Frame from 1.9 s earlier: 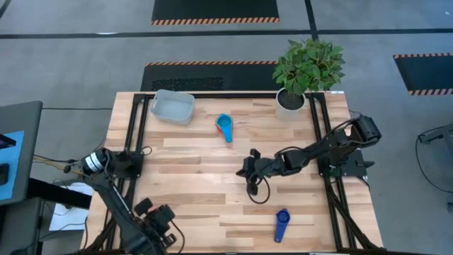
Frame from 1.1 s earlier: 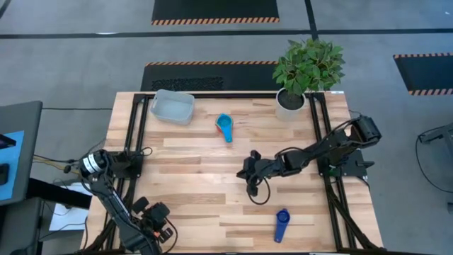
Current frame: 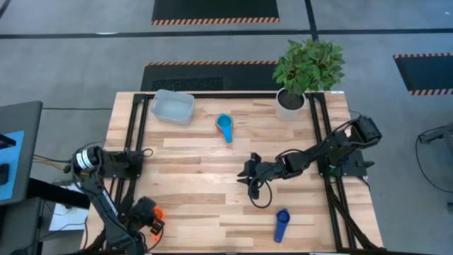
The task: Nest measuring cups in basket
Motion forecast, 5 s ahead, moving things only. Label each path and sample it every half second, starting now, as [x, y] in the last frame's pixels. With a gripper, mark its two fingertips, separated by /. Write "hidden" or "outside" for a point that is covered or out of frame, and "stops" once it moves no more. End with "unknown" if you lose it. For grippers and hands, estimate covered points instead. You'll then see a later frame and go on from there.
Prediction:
orange measuring cup: [156, 222] [163, 218] [174, 208] [201, 182] [222, 146] [224, 125] stops
robot's left gripper: [149, 208]/[153, 212] [157, 205]/[158, 206] [166, 197]/[167, 197] [193, 176]/[193, 176] [216, 136]/[216, 136] [217, 115]/[217, 115] [218, 117]/[218, 117] [217, 116]/[219, 117] [221, 118]/[226, 121] [241, 130]/[244, 135] [244, 140]/[246, 147]
robot's right gripper: [237, 181]/[238, 176] [239, 185]/[239, 180] [239, 185]/[239, 181] [248, 178]/[249, 177] [251, 175]/[252, 173] [253, 174]/[253, 173] [253, 176]/[254, 175] [253, 176]/[254, 175] [253, 176]/[254, 174] [261, 190]/[262, 189] [275, 203]/[276, 202]

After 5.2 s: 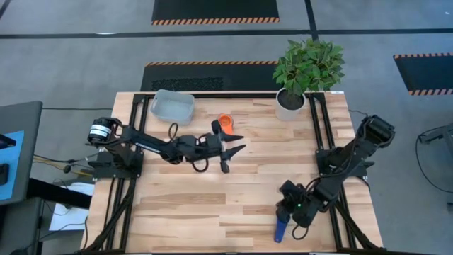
robot's left gripper: [243, 137]/[245, 144] [245, 124]/[248, 131] [247, 133]/[248, 140] [247, 137]/[248, 144] [245, 148]/[247, 155] [243, 157]/[244, 164] stops
robot's right gripper: [277, 206]/[278, 204] [287, 213]/[291, 210] [294, 212]/[298, 210] [292, 211]/[296, 207] [284, 202]/[287, 199] [288, 212]/[291, 208] [293, 219]/[299, 212] [294, 224]/[302, 217] [292, 213]/[298, 207] [288, 219]/[293, 213] [285, 220]/[288, 216]

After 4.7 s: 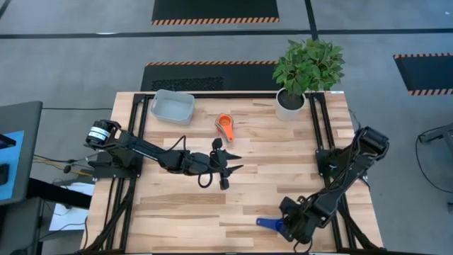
dark blue measuring cup: [274, 225] [277, 224] [249, 195] [228, 182] [225, 184] [225, 184] [225, 167] [225, 144] [224, 127] stops
robot's left gripper: [241, 158]/[243, 165] [240, 159]/[242, 166] [225, 159]/[228, 165] [221, 165]/[224, 171] [220, 178]/[223, 183] [220, 192]/[221, 194] [224, 176]/[224, 176] [227, 143]/[227, 143] [229, 135]/[229, 135] [225, 136]/[225, 136] [229, 133]/[231, 133]
robot's right gripper: [284, 225]/[287, 219] [285, 218]/[286, 217] [252, 185]/[252, 184] [229, 173]/[229, 172] [226, 172]/[226, 172] [226, 174]/[225, 173] [235, 162]/[235, 155] [257, 146]/[264, 133] [262, 141]/[270, 129] stops

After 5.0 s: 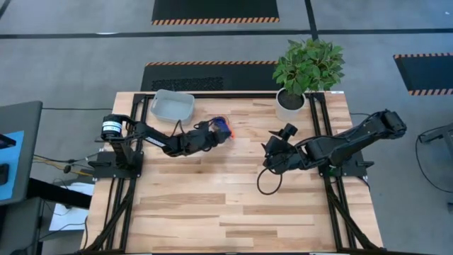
robot's left gripper: [229, 133]/[231, 133] [230, 135]/[232, 134] [235, 136]/[238, 137] [230, 139]/[233, 140] [209, 138]/[213, 141] [205, 125]/[211, 126] [205, 120]/[216, 121] [212, 121]/[223, 122] [211, 121]/[218, 122] [212, 119]/[215, 120] [214, 119]/[217, 119]
robot's right gripper: [262, 143]/[269, 131] [260, 144]/[268, 132] [261, 145]/[268, 133] [262, 146]/[269, 134] [240, 147]/[245, 136] [236, 143]/[241, 132] [240, 140]/[245, 129] [242, 142]/[247, 131] stops

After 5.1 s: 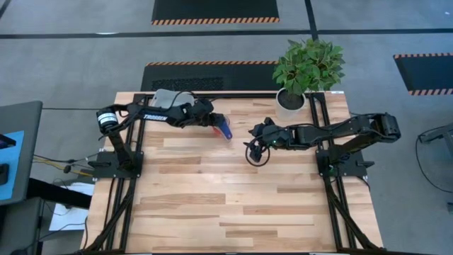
orange measuring cup: [224, 126] [227, 121] [205, 106] [195, 107] [185, 109] [174, 110] stops
dark blue measuring cup: [223, 126] [228, 120] [206, 105] [195, 105] [185, 106] [174, 106] stops
light blue measuring cup nested in larger cups: [222, 127] [226, 122] [203, 106] [193, 108] [183, 110] [173, 111] stops
robot's left gripper: [215, 119]/[218, 119] [219, 111]/[222, 112] [193, 95]/[197, 95] [163, 92]/[167, 91] [159, 103]/[162, 101] [160, 109]/[163, 107] [164, 105]/[168, 102] [160, 102]/[165, 98] [182, 115]/[188, 119] [191, 133]/[196, 141] [210, 146]/[211, 150]
robot's right gripper: [243, 143]/[249, 132] [245, 143]/[250, 132] [248, 144]/[253, 133] [248, 146]/[253, 135] [246, 143]/[252, 132] [246, 143]/[251, 132] [246, 143]/[251, 132] [246, 143]/[251, 132] [236, 161]/[237, 147] [243, 167]/[245, 151] [260, 161]/[260, 147]

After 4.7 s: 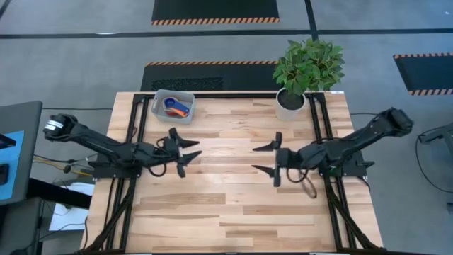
robot's left gripper: [199, 142]/[201, 150] [206, 141]/[206, 142] [188, 137]/[188, 137] [182, 135]/[182, 135] [177, 137]/[177, 137] [176, 138]/[176, 138] stops
robot's right gripper: [251, 164]/[253, 148] [267, 157]/[267, 144] [276, 152]/[277, 144] [283, 145]/[284, 142] [288, 149]/[287, 147] [286, 147]/[286, 145] [283, 140]/[283, 138] stops

